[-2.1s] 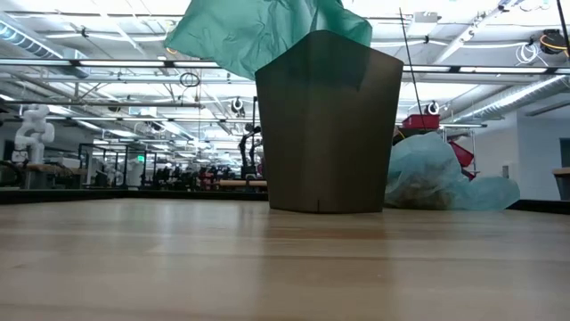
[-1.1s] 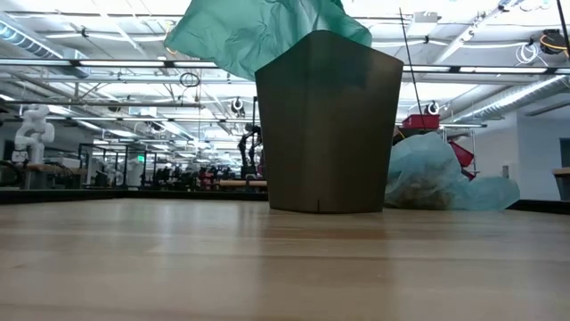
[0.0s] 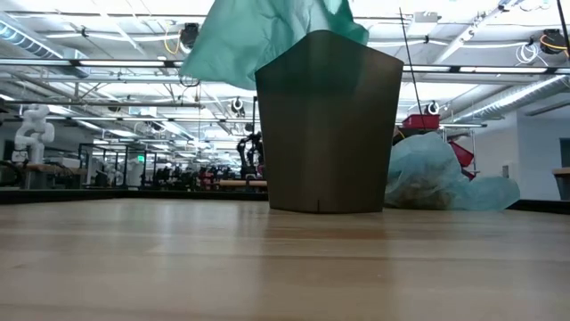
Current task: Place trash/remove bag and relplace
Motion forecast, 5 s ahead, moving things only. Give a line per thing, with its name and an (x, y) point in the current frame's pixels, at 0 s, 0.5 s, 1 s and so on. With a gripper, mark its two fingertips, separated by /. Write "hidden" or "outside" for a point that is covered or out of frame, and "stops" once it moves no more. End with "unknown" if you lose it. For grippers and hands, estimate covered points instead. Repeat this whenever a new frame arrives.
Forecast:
empty green trash bag: (274, 39) (277, 43) (277, 43) (291, 41) (314, 38) (335, 37) (344, 42) (346, 44) (347, 45) (346, 45) (338, 45)
robot's left gripper: outside outside outside (191, 37)/(191, 37) (264, 35)/(264, 35) (304, 21)/(304, 21) (315, 45)/(315, 45) (317, 76)/(317, 76) (307, 78)/(311, 71) (292, 34)/(297, 17) (271, 22)/(276, 6)

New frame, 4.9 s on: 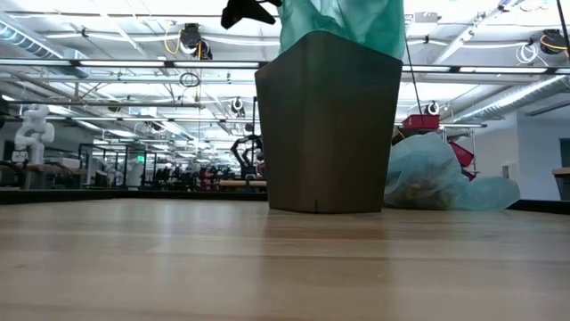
dark grey trash bin: (327, 125) (327, 125) (327, 125) (327, 125) (327, 125) (327, 125) (327, 125) (327, 125) (329, 123) (340, 113) (341, 111)
empty green trash bag: (340, 45) (331, 46) (323, 51) (312, 54) (305, 58) (305, 56) (307, 54) (316, 58) (321, 67) (321, 66) (320, 60)
robot's left gripper: (272, 22)/(278, 6) (254, 8)/(256, 1) outside outside outside outside outside (271, 56)/(271, 56) (270, 83)/(270, 83) (273, 92)/(273, 92) (275, 88)/(275, 88)
robot's right gripper: outside outside outside outside (275, 18)/(275, 18) (299, 20)/(299, 20) (305, 13)/(305, 13) (331, 21)/(331, 21) (357, 38)/(357, 38) (351, 33)/(353, 35) outside

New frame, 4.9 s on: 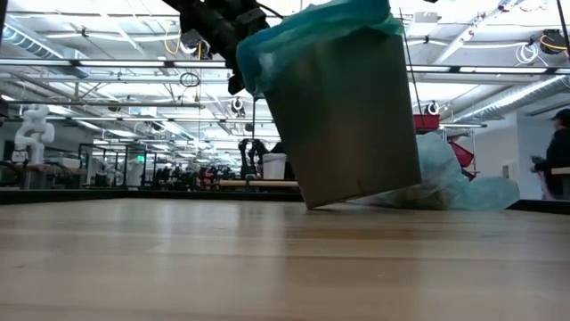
dark grey trash bin: (341, 111) (342, 111) (342, 111) (341, 111) (341, 111) (335, 117) (328, 122) (312, 125) (298, 126) stops
empty green trash bag: (321, 61) (320, 59) (320, 59) (321, 60) (322, 61) (314, 62) (307, 63) (290, 66) (275, 69) stops
robot's left gripper: (275, 88)/(275, 88) (275, 87)/(275, 87) (275, 87)/(275, 87) (275, 87)/(275, 87) (275, 86)/(275, 86) (266, 73)/(266, 73) (261, 77)/(261, 77) (246, 82)/(246, 82) (235, 77)/(235, 77) (235, 77)/(235, 77) (230, 79)/(230, 79)
robot's right gripper: outside outside (320, 18)/(335, 29) (319, 33)/(324, 35) (352, 18)/(352, 18) (365, 44)/(365, 44) (340, 81)/(340, 81) (326, 100)/(326, 100) (309, 71)/(309, 71) (284, 15)/(297, 33) (278, 63)/(294, 76)

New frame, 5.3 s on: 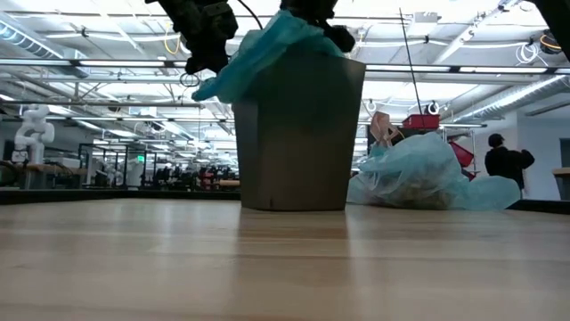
empty green trash bag: (276, 69) (280, 55) (284, 62) (284, 65) (284, 67) (284, 66) (284, 65) (286, 62) (287, 61) (284, 64) (282, 66)
robot's left gripper: (230, 79)/(230, 79) (233, 80)/(233, 80) (240, 83)/(240, 83) (239, 83)/(239, 83) (239, 83)/(239, 83) (239, 83)/(239, 83) (240, 83)/(240, 83) (243, 83)/(243, 83) (250, 83)/(250, 83) stops
robot's right gripper: (283, 59)/(285, 60) (289, 35)/(289, 35) (286, 49)/(287, 50) (279, 34)/(297, 50) (286, 79)/(302, 86) (288, 92)/(290, 93) (301, 34)/(301, 34) (347, 47)/(347, 47) (342, 83)/(342, 83) (337, 89)/(337, 89) (342, 118)/(342, 118)

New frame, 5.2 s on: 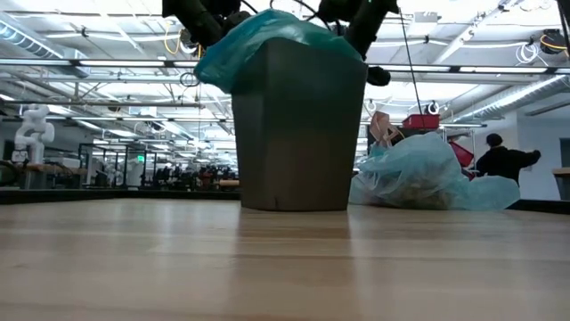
dark grey trash bin: (297, 125) (297, 125) (297, 125) (297, 125) (297, 125) (295, 123) (311, 123) stops
robot's left gripper: (251, 85)/(251, 85) (254, 82)/(254, 82) (253, 86)/(253, 86) (242, 112)/(242, 112) (240, 122)/(240, 122) (241, 122)/(241, 122) (240, 132)/(240, 132) (249, 112)/(254, 104) (242, 119)/(252, 103) (243, 113)/(252, 97) (243, 112)/(252, 95)
robot's right gripper: (326, 100)/(326, 100) (332, 119)/(332, 119) (326, 107)/(326, 107) (329, 110)/(329, 110) (338, 114)/(338, 114) (336, 110)/(336, 110) (336, 107)/(336, 107) (343, 89)/(344, 89) (346, 89)/(356, 92) (331, 16)/(334, 30) (343, 0)/(338, 4)

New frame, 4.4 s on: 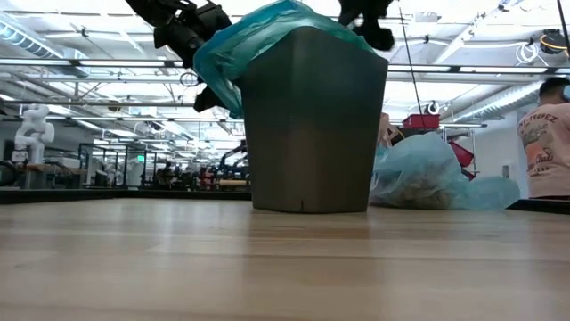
empty green trash bag: (285, 64) (285, 64) (286, 65) (289, 62) (300, 63) (309, 71) (308, 62) stops
robot's left gripper: (243, 113)/(252, 97) (243, 113)/(252, 96) (243, 112)/(252, 95) (239, 114)/(247, 97) (239, 113)/(247, 96) (239, 114)/(247, 97) (239, 115)/(247, 98) (238, 116)/(246, 101) (248, 95)/(255, 79) (247, 84)/(253, 68) (244, 41)/(249, 20)
robot's right gripper: (331, 42)/(338, 52) (352, 2)/(347, 8) (336, 21)/(332, 24) (340, 16)/(340, 16) (380, 16)/(380, 16) (396, 80)/(396, 80) (396, 33)/(398, 35) outside outside outside (323, 12)/(342, 24)

